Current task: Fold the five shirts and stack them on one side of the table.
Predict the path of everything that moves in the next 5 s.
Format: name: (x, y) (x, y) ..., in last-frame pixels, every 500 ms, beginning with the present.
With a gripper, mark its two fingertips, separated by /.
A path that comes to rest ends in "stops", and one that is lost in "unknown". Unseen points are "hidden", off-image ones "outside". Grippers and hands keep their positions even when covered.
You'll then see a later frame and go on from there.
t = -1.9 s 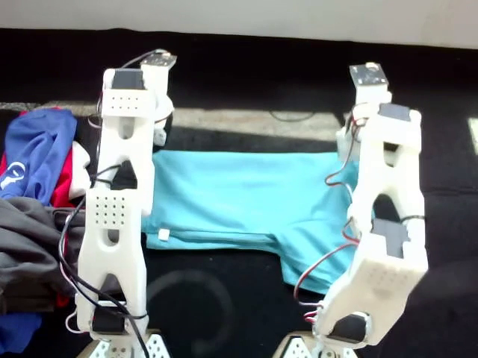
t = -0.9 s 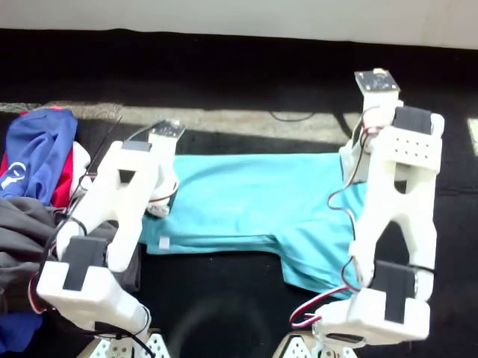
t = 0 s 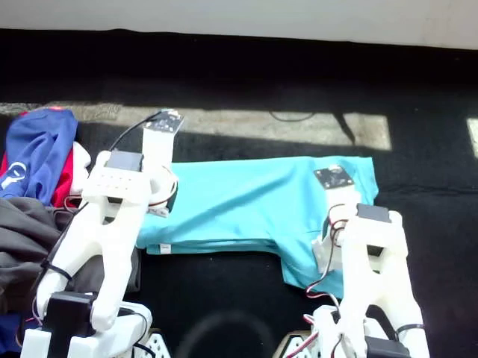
left gripper: (158, 219)/(152, 218) (158, 220)/(152, 218) (158, 220)/(152, 218) (158, 220)/(152, 219) (158, 220)/(152, 219) (158, 220)/(152, 219) (158, 220)/(152, 219) (158, 220)/(152, 219) (158, 220)/(152, 219) (159, 225)/(153, 223) (159, 231)/(153, 230)
right gripper: (328, 267)/(334, 266) (334, 266)/(341, 266) (341, 265)/(349, 266) (347, 264)/(355, 266) (350, 266)/(359, 267) (354, 267)/(362, 269) (354, 270)/(360, 271) (359, 268)/(364, 269) (368, 266)/(374, 268) (356, 268)/(363, 268) (320, 283)/(331, 278)

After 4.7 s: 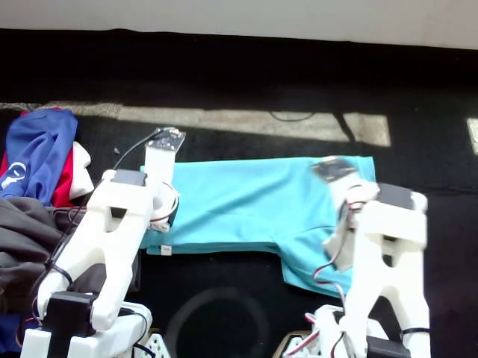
right gripper: (339, 266)/(347, 263) (307, 294)/(321, 287) (309, 294)/(316, 290) (318, 272)/(324, 269) (320, 265)/(326, 262) (315, 281)/(327, 273) (306, 293)/(321, 284) (304, 295)/(313, 289) (316, 264)/(321, 261) (326, 232)/(332, 229) (332, 211)/(338, 208)

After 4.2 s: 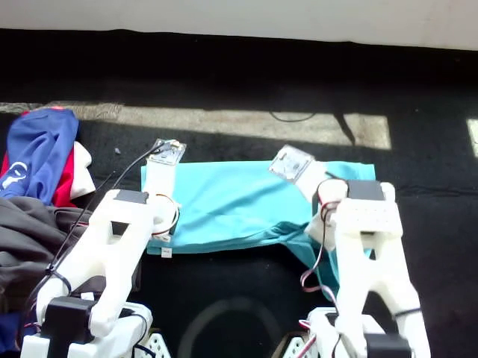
turquoise shirt: (267, 213) (265, 210) (263, 207) (261, 204) (261, 204) (261, 204) stops
right gripper: (323, 245)/(329, 242) (328, 224)/(334, 221) (334, 203)/(340, 200) (333, 198)/(340, 195) (319, 242)/(328, 239) (338, 233)/(344, 231) (354, 213)/(360, 211) (338, 211)/(346, 208) (322, 209)/(331, 205) (308, 220)/(319, 215) (305, 227)/(314, 222)

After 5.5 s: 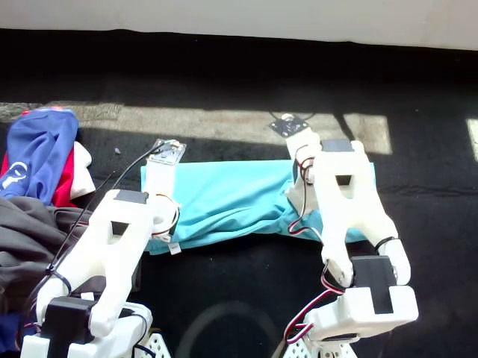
left gripper: (160, 236)/(154, 234) (160, 236)/(154, 234) (160, 236)/(154, 234) (160, 236)/(154, 234) (159, 236)/(153, 235) (152, 232)/(146, 231) (138, 220)/(132, 219) (137, 217)/(131, 216) (143, 213)/(127, 212) (150, 207)/(119, 207) (159, 198)/(131, 196)
right gripper: (305, 216)/(311, 213) (302, 207)/(308, 204) (298, 199)/(305, 196) (303, 195)/(310, 192) (290, 205)/(296, 202) (255, 218)/(261, 214) (252, 223)/(258, 220) (253, 232)/(259, 229) (292, 230)/(298, 227) (355, 219)/(362, 218) (355, 219)/(362, 218)

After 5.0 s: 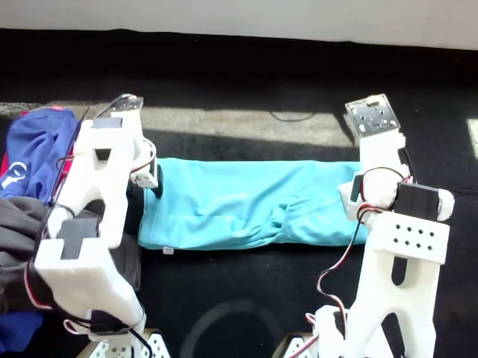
turquoise shirt: (256, 203) (256, 203) (238, 199) (250, 199) (277, 198) (293, 198) (298, 199) (297, 200) (297, 200) (297, 203) (299, 205)
left gripper: (159, 198)/(131, 196) (159, 198)/(152, 197) (139, 188)/(134, 187) (182, 182)/(177, 179) (266, 188)/(261, 185) (314, 192)/(310, 189) (331, 191)/(326, 187) (317, 176)/(308, 171) (296, 202)/(291, 198) (326, 235)/(321, 231) (298, 207)/(293, 203)
right gripper: (355, 219)/(362, 218) (357, 219)/(364, 219) (376, 250)/(382, 251) (390, 281)/(396, 284) (396, 293)/(402, 296) (398, 298)/(404, 301) stops

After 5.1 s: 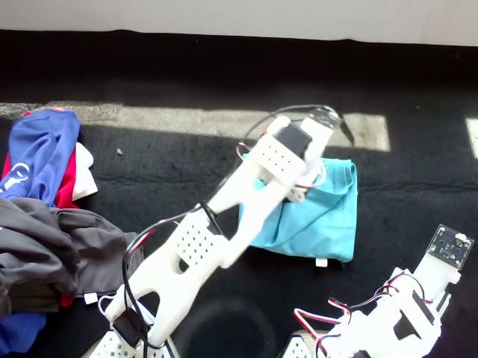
left gripper: (292, 201)/(287, 198) (332, 239)/(328, 234) (334, 219)/(328, 214) (335, 199)/(328, 195) (333, 186)/(326, 181) (327, 183)/(320, 178) (292, 162)/(285, 159) (247, 136)/(240, 133) (187, 151)/(180, 149) (155, 184)/(148, 183) (145, 208)/(139, 207)
right gripper: (398, 298)/(404, 301) (398, 298)/(404, 301) (398, 298)/(404, 301) (398, 298)/(404, 301) (398, 298)/(404, 301) (398, 298)/(404, 301) (398, 258)/(405, 261) (373, 219)/(386, 222) (344, 200)/(366, 200) (331, 201)/(357, 199) (324, 208)/(352, 205)

